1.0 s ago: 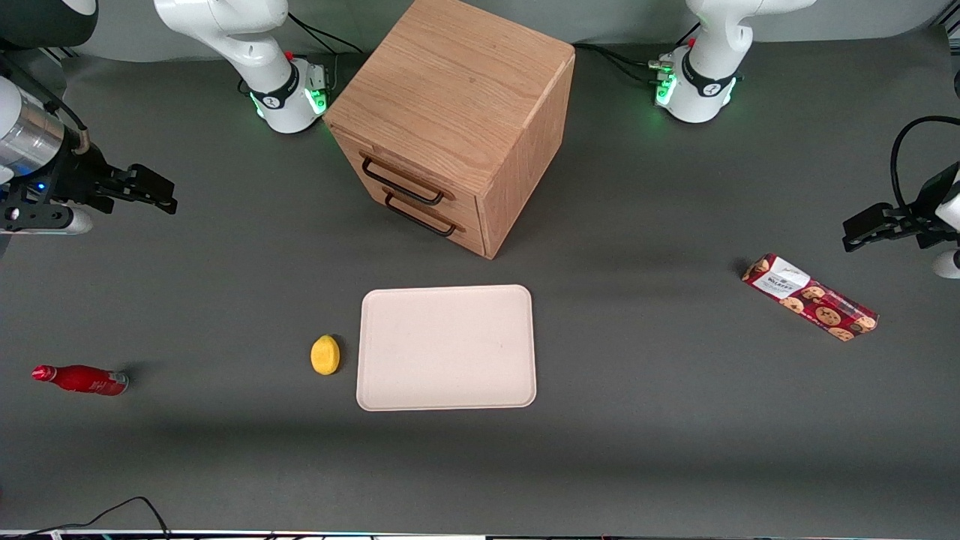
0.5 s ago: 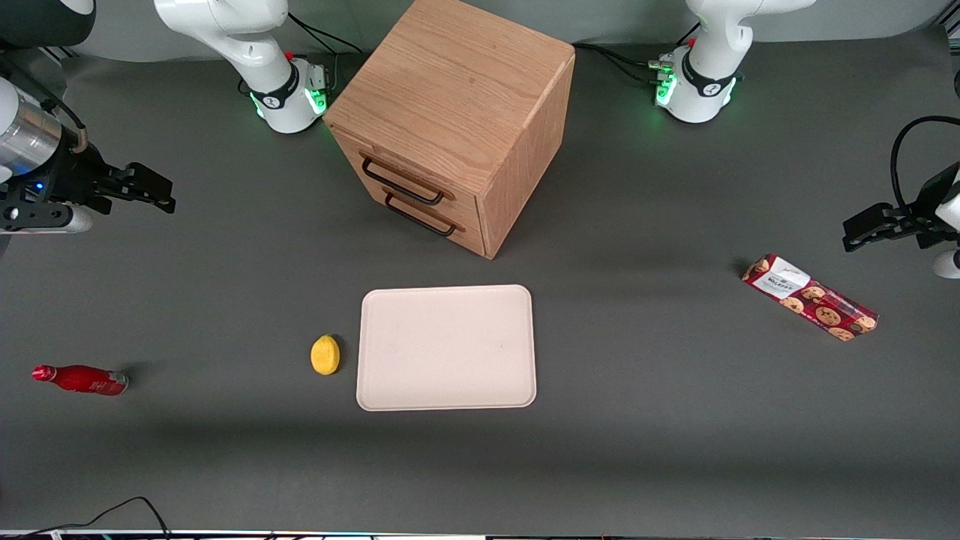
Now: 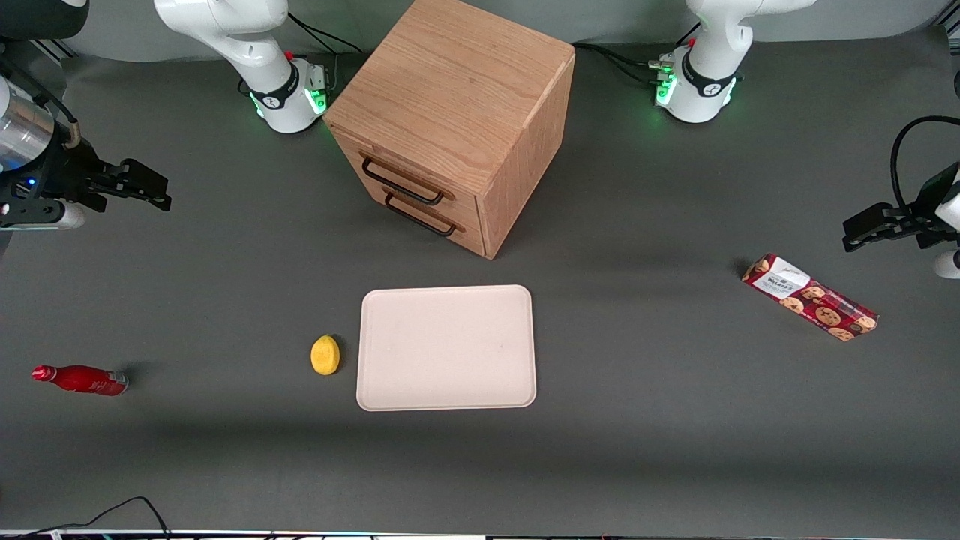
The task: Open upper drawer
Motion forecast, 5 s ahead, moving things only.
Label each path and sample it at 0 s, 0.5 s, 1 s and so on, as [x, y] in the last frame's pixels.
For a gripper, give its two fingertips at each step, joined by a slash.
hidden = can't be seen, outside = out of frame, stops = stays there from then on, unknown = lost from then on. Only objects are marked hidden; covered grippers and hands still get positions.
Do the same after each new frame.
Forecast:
wooden upper drawer with black handle: [444, 127] [444, 127] [444, 127] [444, 127] [444, 127] [444, 127] [444, 127] [444, 127] [444, 127] [442, 131] [426, 153]
gripper: [106, 207]/[166, 206] [198, 186]/[258, 172] [274, 175]/[326, 150] [318, 197]/[346, 150] [334, 213]/[355, 164] [369, 214]/[390, 169] [376, 225]/[398, 183] [376, 223]/[398, 183] [381, 222]/[403, 183] [382, 230]/[405, 192] [363, 254]/[388, 217]

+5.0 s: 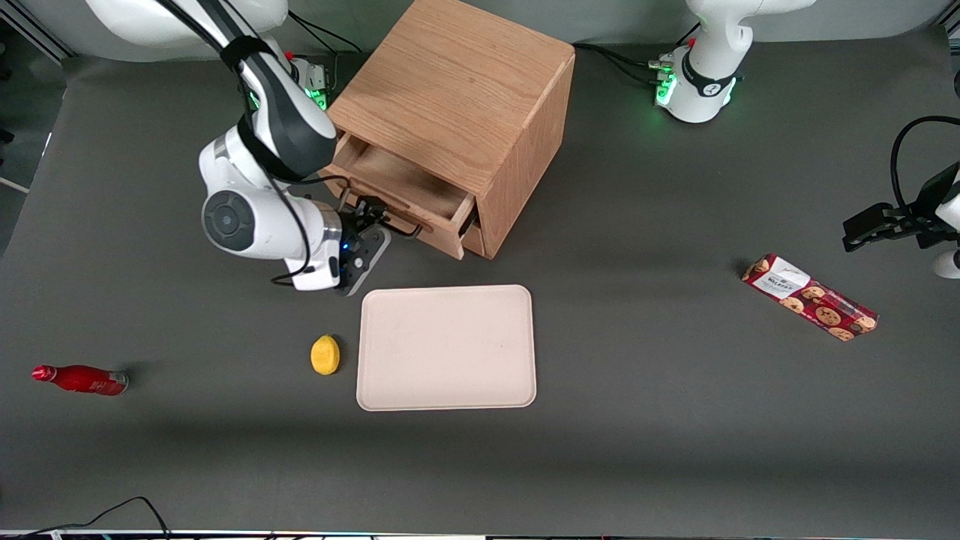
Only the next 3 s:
wooden upper drawer with black handle: [425, 154] [403, 187] [382, 218] [370, 235] stops
gripper: [360, 256]/[385, 219] [328, 287]/[355, 251] [298, 321]/[327, 283] [281, 347]/[310, 307] [262, 339]/[293, 297] [168, 275]/[219, 245] [127, 184]/[181, 170]

